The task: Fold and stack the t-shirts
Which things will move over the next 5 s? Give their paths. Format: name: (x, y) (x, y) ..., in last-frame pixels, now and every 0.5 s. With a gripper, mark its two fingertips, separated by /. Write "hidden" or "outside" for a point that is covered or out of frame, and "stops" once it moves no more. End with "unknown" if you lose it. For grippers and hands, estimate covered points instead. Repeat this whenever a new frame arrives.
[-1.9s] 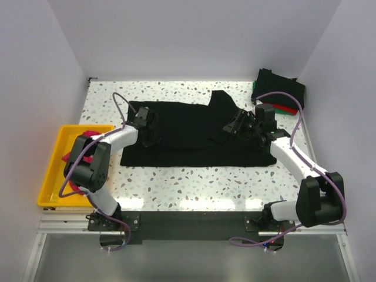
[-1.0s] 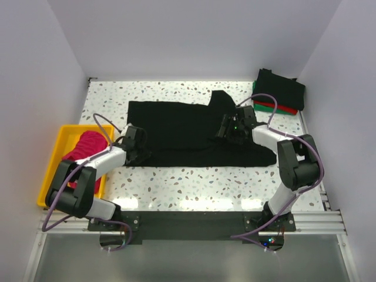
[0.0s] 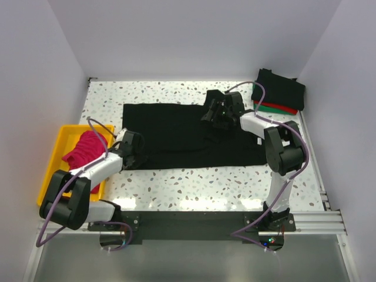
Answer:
black t-shirt: (194, 134) (194, 134) (194, 134) (194, 134) (194, 134) (194, 134) (194, 134) (194, 134) (197, 141) (199, 150) (199, 152)
robot's left gripper: (142, 161)/(143, 160) (142, 162)/(143, 161) (141, 161)/(142, 160) (140, 161)/(141, 160) (140, 161)/(141, 160) (140, 159)/(142, 158) (144, 144)/(145, 144) (142, 151)/(143, 150) (140, 155)/(141, 155) (136, 165)/(137, 163) (136, 119)/(142, 115)
robot's right gripper: (202, 120)/(213, 125) (211, 129)/(223, 136) (208, 135)/(219, 143) (206, 133)/(217, 141) (197, 121)/(207, 128) (188, 117)/(201, 121) (209, 120)/(223, 124) (235, 142)/(247, 150) (245, 152)/(255, 161) (249, 168)/(260, 178) (247, 121)/(258, 130)

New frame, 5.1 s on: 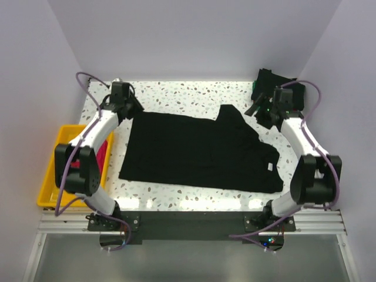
black t-shirt: (199, 152) (199, 152) (199, 152) (199, 152) (199, 152) (199, 147) (194, 127) (197, 118) (197, 103) (196, 47) (191, 104)
robot's left gripper: (138, 113)/(143, 109) (133, 146)/(142, 140) (127, 174)/(136, 165) (125, 180)/(134, 170) (123, 177)/(128, 171) (128, 169)/(128, 169) (121, 124)/(121, 124) (107, 90)/(107, 90) (123, 63)/(123, 63) (113, 35)/(113, 35) (132, 132)/(132, 132)
robot's right gripper: (246, 113)/(257, 121) (248, 139)/(260, 148) (252, 180)/(262, 191) (251, 185)/(261, 197) (251, 186)/(261, 196) (256, 180)/(256, 180) (266, 129)/(266, 129) (277, 103)/(277, 103) (260, 62)/(260, 62) (267, 26)/(267, 26) (246, 127)/(246, 127)

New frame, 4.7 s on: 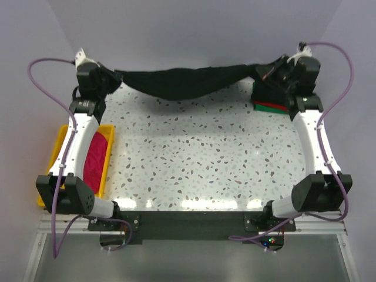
black t-shirt: (187, 82) (195, 125) (195, 135) (196, 140) (196, 140) (196, 140) (198, 146) (200, 152) stops
robot's left gripper: (121, 75)/(121, 75) (131, 152)/(131, 152) (125, 167)/(125, 167) (122, 175)/(125, 171) (121, 157)/(131, 147) (140, 161)/(151, 153) (142, 163)/(152, 155) (139, 174)/(149, 165) (130, 124)/(140, 116) (130, 117)/(134, 114) (127, 122)/(131, 120)
robot's right gripper: (257, 69)/(257, 69) (248, 147)/(248, 147) (253, 173)/(254, 174) (257, 171)/(263, 178) (252, 150)/(264, 161) (242, 149)/(255, 159) (252, 152)/(262, 166) (250, 162)/(262, 176) (246, 129)/(260, 140) (235, 117)/(248, 126) (235, 116)/(248, 124)

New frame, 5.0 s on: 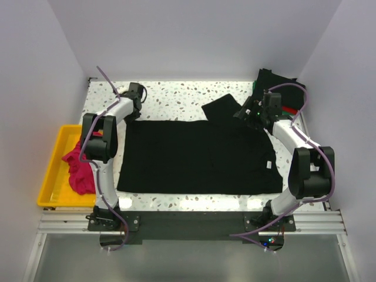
robot's left gripper: (127, 122)/(131, 120) (127, 121)/(130, 119) (129, 120)/(129, 120) (125, 122)/(131, 119) (129, 120)/(130, 120) (125, 122)/(132, 119) (126, 123)/(133, 120) (130, 121)/(130, 121) (130, 121)/(130, 121) (130, 121)/(130, 121) (130, 112)/(130, 112)
robot's right gripper: (235, 116)/(248, 124) (233, 117)/(246, 125) (235, 104)/(248, 110) (234, 104)/(249, 108) (233, 103)/(248, 106) (233, 104)/(248, 106) (232, 104)/(247, 106) (230, 103)/(245, 105) (228, 105)/(241, 106) (235, 106)/(236, 106) (243, 95)/(243, 96)

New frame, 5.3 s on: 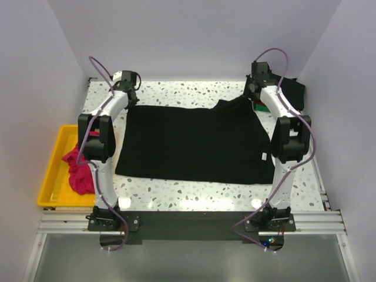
black t-shirt: (196, 143) (196, 148) (196, 152) stops
robot's left gripper: (130, 105)/(130, 105) (126, 117)/(126, 117) (124, 129)/(124, 129) stops
robot's right gripper: (247, 95)/(248, 95) (253, 114)/(254, 114) (257, 130)/(260, 131) (254, 131)/(262, 135) (250, 127)/(257, 131) (251, 127)/(255, 130) (250, 129)/(256, 133) (249, 131)/(253, 134) (251, 133)/(252, 134) (255, 129)/(255, 129) (261, 126)/(261, 126)

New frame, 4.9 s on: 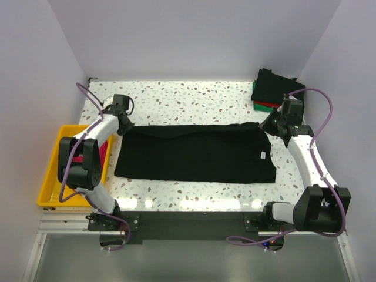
robot's left gripper: (126, 131)/(126, 131) (124, 132)/(124, 132) (123, 133)/(123, 133) (123, 138)/(123, 138) (123, 146)/(123, 146) (122, 147)/(122, 147) (118, 153)/(123, 148) (121, 146)/(129, 140) (121, 136)/(127, 131) (121, 140)/(127, 135) (123, 136)/(125, 134)
robot's right gripper: (260, 126)/(260, 126) (264, 128)/(264, 128) (264, 134)/(264, 134) (260, 145)/(260, 145) (256, 157)/(256, 157) (256, 160)/(256, 160) (249, 161)/(256, 164) (246, 154)/(254, 159) (227, 153)/(236, 156) (207, 164)/(216, 164) (200, 169)/(209, 167)

